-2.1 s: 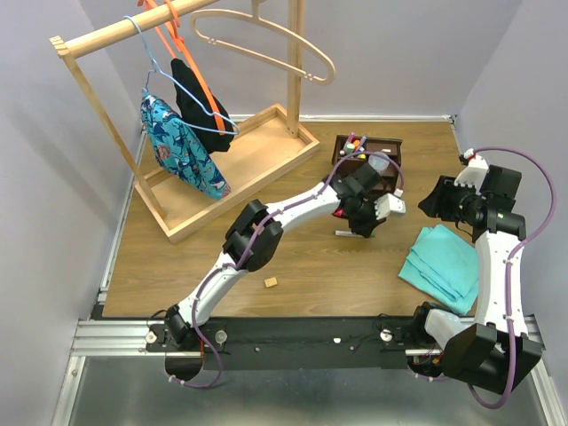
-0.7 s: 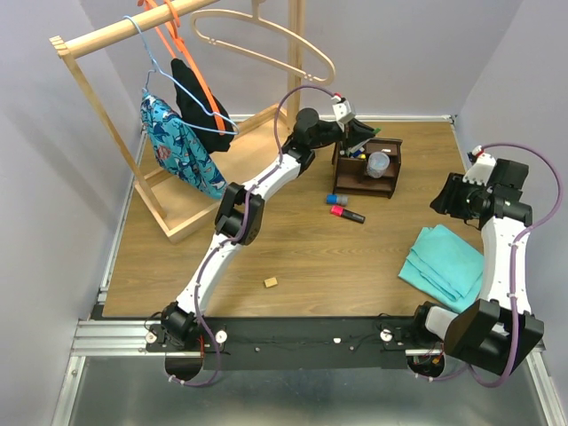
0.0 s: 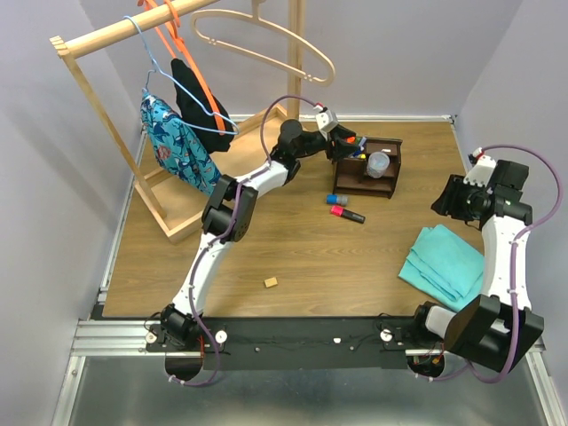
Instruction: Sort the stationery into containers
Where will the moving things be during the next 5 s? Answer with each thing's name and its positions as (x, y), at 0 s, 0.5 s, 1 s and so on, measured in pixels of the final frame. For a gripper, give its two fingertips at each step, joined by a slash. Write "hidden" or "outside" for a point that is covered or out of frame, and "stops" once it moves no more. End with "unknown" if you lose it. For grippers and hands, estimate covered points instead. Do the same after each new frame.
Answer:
black highlighter with pink cap: (348, 214) (348, 214) (348, 214) (348, 214) (348, 214) (348, 214) (347, 213) (341, 194) (347, 151) (354, 121) (360, 130)
robot's left gripper: (354, 133)/(359, 146) (356, 131)/(360, 150) (310, 197)/(318, 215) (272, 214)/(284, 235) (261, 216)/(275, 236) (260, 213)/(275, 233) (258, 214)/(272, 233) (262, 207)/(276, 227) (268, 200)/(281, 219) (274, 196)/(287, 214) (282, 185)/(295, 204)
robot's right gripper: (433, 206)/(446, 208) (428, 207)/(440, 208) (385, 201)/(394, 194) (344, 207)/(348, 199) (333, 217)/(336, 207) (336, 216)/(340, 206) (337, 214)/(338, 211) (329, 193)/(330, 188) (333, 124)/(337, 121) (356, 109)/(361, 107) (357, 123)/(362, 122)

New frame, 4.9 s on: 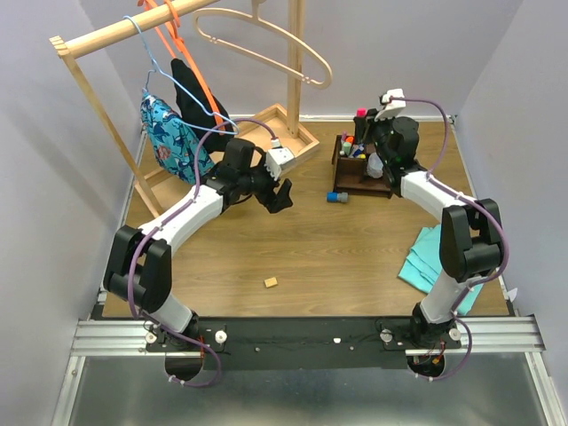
black highlighter with pink cap: (360, 126) (358, 140) (357, 143) (357, 148) (358, 148) (357, 150) (354, 154) stops
robot's left gripper: (280, 186)/(293, 203) (283, 187)/(296, 205) (282, 193)/(294, 211) (283, 192)/(295, 210) (282, 195)/(294, 214) (282, 197)/(294, 215) (283, 194)/(295, 212) (287, 182)/(298, 203) (268, 227)/(274, 251) (242, 236)/(252, 258) (221, 239)/(235, 260)
robot's right gripper: (358, 117)/(363, 116) (356, 131)/(360, 131) (355, 135)/(359, 134) (355, 141)/(366, 139) (357, 143)/(362, 142) (354, 144)/(359, 143) (351, 143)/(363, 141) (355, 137)/(369, 132) (353, 205)/(360, 195) (307, 266)/(303, 250) (280, 284)/(274, 269)

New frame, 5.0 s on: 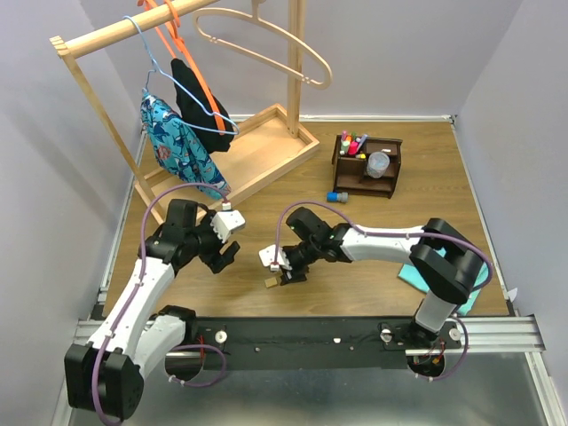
small tan eraser: (271, 282) (271, 282) (271, 282) (278, 268) (323, 208) (379, 188) (378, 188) (379, 185) hidden hidden hidden
robot's left gripper: (220, 239)/(234, 260) (217, 240)/(231, 261) (218, 240)/(232, 261) (220, 239)/(234, 259) (237, 218)/(250, 239) (259, 189)/(269, 210) (268, 169)/(278, 191) (269, 170)/(279, 191) stops
robot's right gripper: (279, 284)/(273, 269) (273, 287)/(267, 274) (275, 286)/(271, 277) (275, 283)/(274, 278) (328, 208)/(332, 206) (378, 193)/(382, 194) (377, 194)/(382, 195) (380, 190)/(384, 191) (381, 189)/(385, 190) (380, 186)/(385, 187) (378, 185)/(391, 186)

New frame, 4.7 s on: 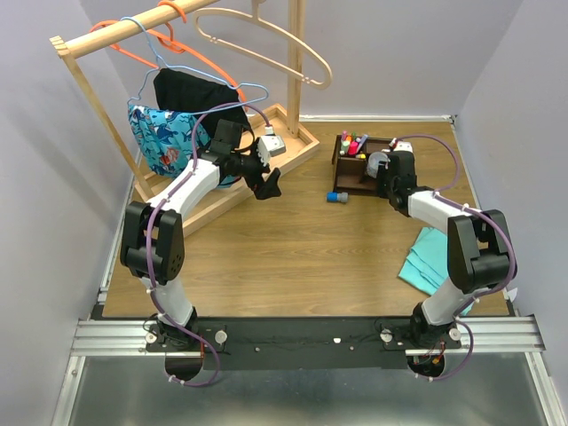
blue and grey glue stick: (337, 197) (337, 197) (337, 197) (337, 197) (337, 197) (338, 197) (340, 195) (338, 192) (334, 185) (328, 167) (333, 146)
robot's left gripper: (271, 172)/(281, 193) (273, 174)/(283, 195) (273, 199)/(279, 221) (261, 208)/(268, 231) (261, 207)/(268, 230) (262, 204)/(269, 227) (262, 205)/(269, 227) (263, 203)/(270, 226) (266, 205)/(273, 226) (282, 186)/(292, 201) (324, 151)/(333, 153)
robot's right gripper: (378, 185)/(388, 186) (379, 185)/(393, 187) (331, 209)/(339, 202) (316, 195)/(319, 185) (326, 200)/(328, 189) (326, 206)/(327, 196) (331, 204)/(332, 193) (335, 200)/(335, 193) (321, 191)/(323, 185) (323, 151)/(328, 150) (332, 134)/(336, 136)

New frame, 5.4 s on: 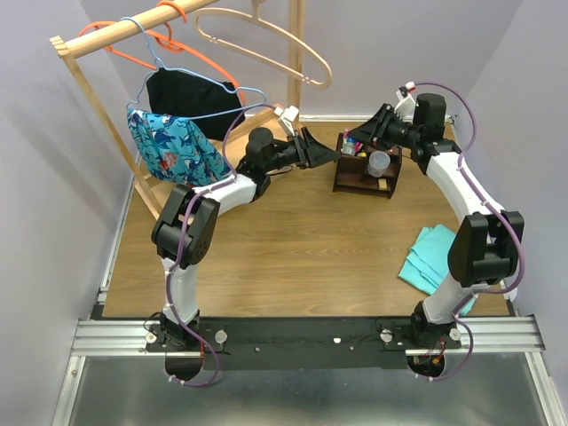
blue and grey glue stick: (349, 146) (348, 147) (347, 149) (346, 150) (343, 151) (342, 152) (342, 153) (342, 157) (329, 181) (328, 191) (335, 195)
robot's left gripper: (330, 154)/(339, 153) (334, 156)/(342, 154) (340, 156)/(348, 155) (341, 157)/(348, 156) (341, 158)/(347, 157) (341, 158)/(347, 157) (342, 159)/(346, 158) (344, 161)/(347, 162) (322, 187)/(325, 192) (321, 194)/(323, 203) (327, 196)/(328, 205)
robot's right gripper: (349, 134)/(353, 137) (348, 136)/(352, 139) (346, 137)/(349, 141) (345, 138)/(348, 141) (340, 141)/(344, 144) (340, 141)/(343, 144) (338, 143)/(341, 146) (339, 145)/(348, 151) (361, 148)/(364, 156) (352, 174)/(354, 183) (342, 180)/(344, 188)

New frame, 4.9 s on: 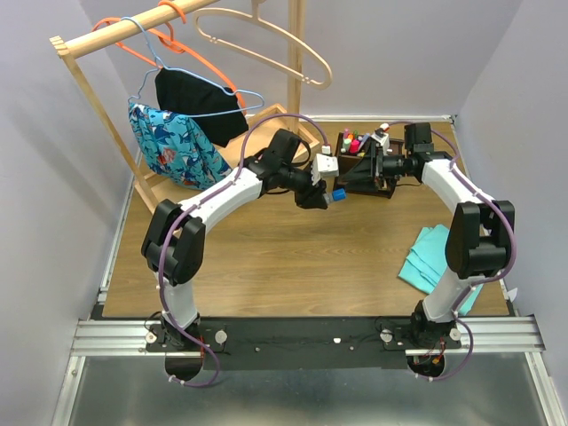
blue and grey glue stick: (335, 196) (337, 192) (338, 190) (339, 188) (340, 187) (344, 183) (377, 168) (400, 166) (396, 165) (394, 163) (392, 162)
robot's left gripper: (327, 197)/(328, 207) (329, 193)/(330, 202) (331, 190)/(332, 199) (331, 189)/(332, 198) (331, 189)/(332, 199) (329, 187)/(332, 200) (316, 173)/(323, 199) (316, 177)/(323, 202) stops
robot's right gripper: (342, 179)/(345, 187) (340, 181)/(343, 188) (339, 185)/(341, 191) (339, 186)/(341, 191) (341, 184)/(344, 189) (344, 184)/(347, 187) (379, 167)/(386, 167) (401, 165)/(409, 164) (399, 162)/(406, 161) (394, 160)/(401, 159) (392, 160)/(403, 159)

